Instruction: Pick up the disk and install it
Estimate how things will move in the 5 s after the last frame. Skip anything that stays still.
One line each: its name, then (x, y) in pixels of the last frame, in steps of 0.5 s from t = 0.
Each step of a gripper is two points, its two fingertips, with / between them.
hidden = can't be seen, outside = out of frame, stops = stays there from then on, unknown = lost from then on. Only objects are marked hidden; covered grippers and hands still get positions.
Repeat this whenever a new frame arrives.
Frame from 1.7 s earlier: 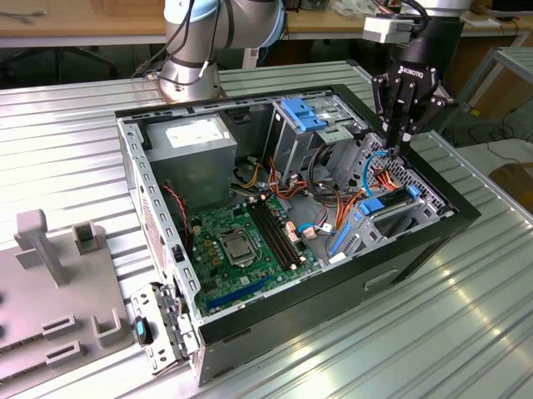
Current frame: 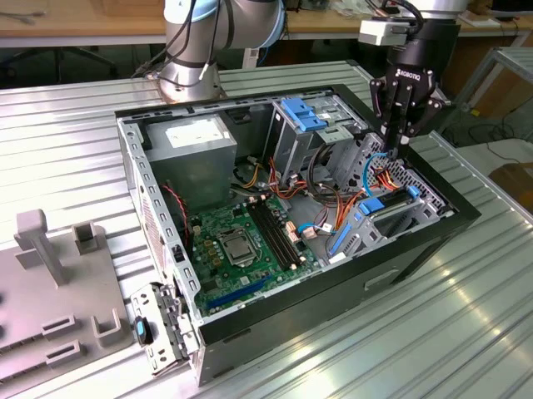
gripper: (390, 152)/(400, 158) (392, 153)/(397, 157) (393, 154)/(396, 156) (394, 155)/(397, 156) (398, 160)/(402, 162) (404, 167)/(408, 169) (397, 165)/(400, 168) (395, 167)/(398, 170) (396, 173)/(399, 176) stops

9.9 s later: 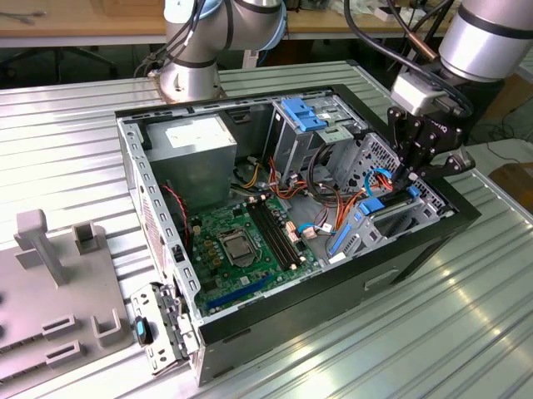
gripper: (400, 181)/(403, 185) (400, 182)/(403, 185) (398, 184)/(401, 187) (397, 186)/(400, 189) (396, 187)/(399, 190) stops

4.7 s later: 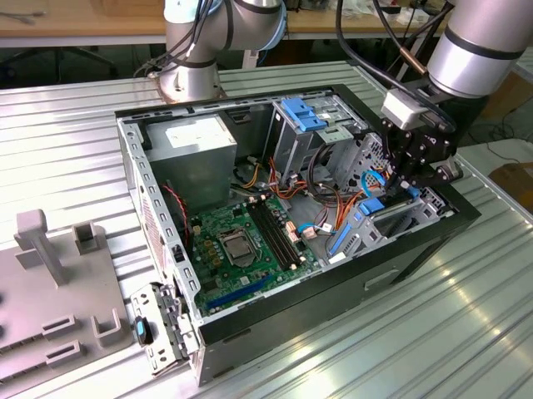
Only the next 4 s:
gripper: (393, 189)/(396, 192) (392, 189)/(395, 192) (390, 190)/(393, 193) (388, 191)/(391, 194) (389, 191)/(392, 194) (387, 188)/(393, 195) (394, 179)/(400, 185) (395, 179)/(400, 184) (397, 181)/(398, 182)

